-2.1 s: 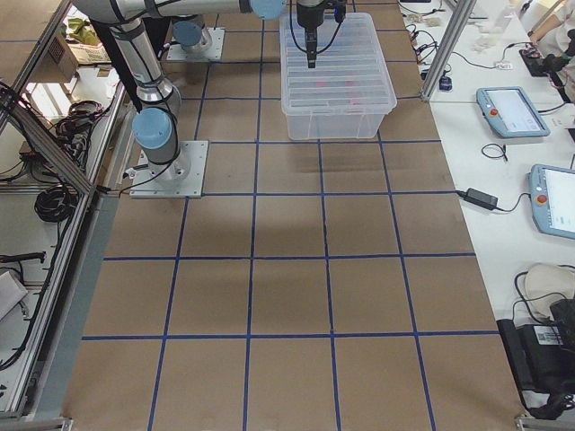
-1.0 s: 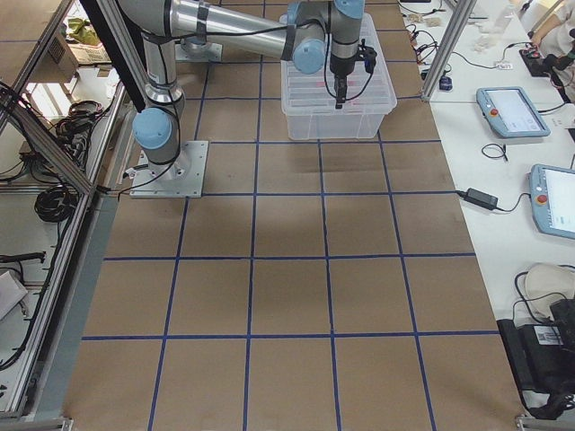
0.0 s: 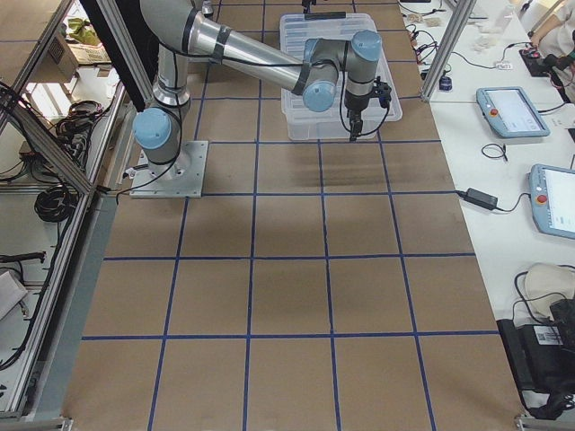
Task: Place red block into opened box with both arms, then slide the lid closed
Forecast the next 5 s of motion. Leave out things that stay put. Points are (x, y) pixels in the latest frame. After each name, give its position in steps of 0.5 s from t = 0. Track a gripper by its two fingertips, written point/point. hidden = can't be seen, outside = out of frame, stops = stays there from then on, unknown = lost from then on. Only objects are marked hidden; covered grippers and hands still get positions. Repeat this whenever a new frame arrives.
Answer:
clear plastic box lid: (336, 68) (338, 80) (340, 92) (339, 97) (339, 102) stops
right gripper: (353, 141)/(353, 134) (354, 156)/(354, 149) (356, 171)/(356, 163) (356, 175)/(356, 167) (356, 179)/(356, 171) (351, 157)/(351, 150) (343, 115)/(343, 109) (332, 86)/(332, 80) (322, 64)/(322, 58) stops
left gripper: (305, 13)/(310, 13) (309, 15)/(314, 15) (312, 17)/(318, 17) outside outside outside outside outside (320, 37)/(327, 37) (320, 49)/(329, 49) (318, 52)/(331, 52)

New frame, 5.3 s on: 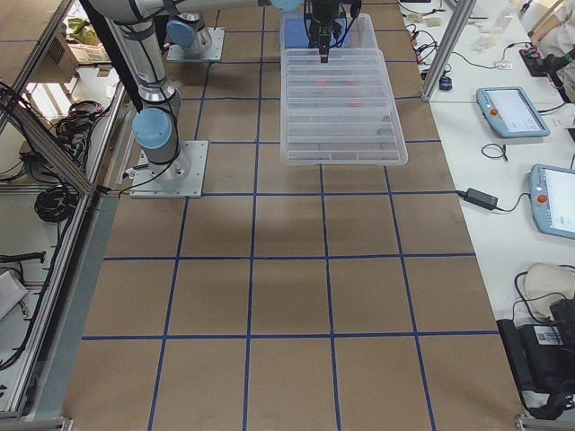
clear plastic box lid: (339, 104) (339, 104) (339, 104) (339, 104) (339, 104) (339, 103) (339, 101) (339, 98) (338, 93) (337, 81) (335, 70)
right gripper: (324, 63)/(324, 57) (325, 63)/(325, 57) (326, 63)/(326, 57) (331, 77)/(331, 71) (339, 104)/(339, 97) (345, 129)/(345, 121) (348, 148)/(348, 140) (351, 167)/(351, 160) (353, 178)/(354, 170) (353, 161)/(354, 154) (352, 145)/(353, 138)

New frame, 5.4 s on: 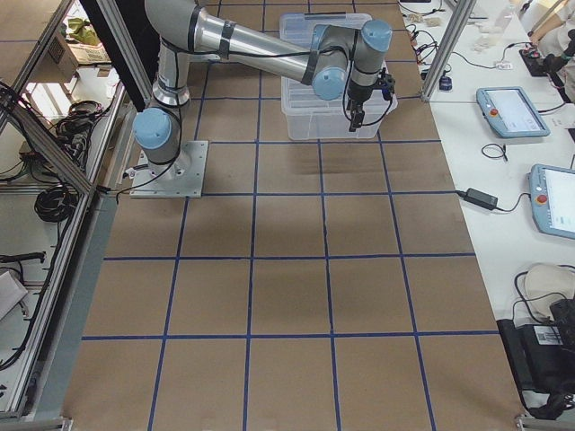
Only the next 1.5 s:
right gripper: (352, 131)/(353, 125) (341, 112)/(341, 106) (329, 93)/(330, 88) (318, 75)/(318, 69)

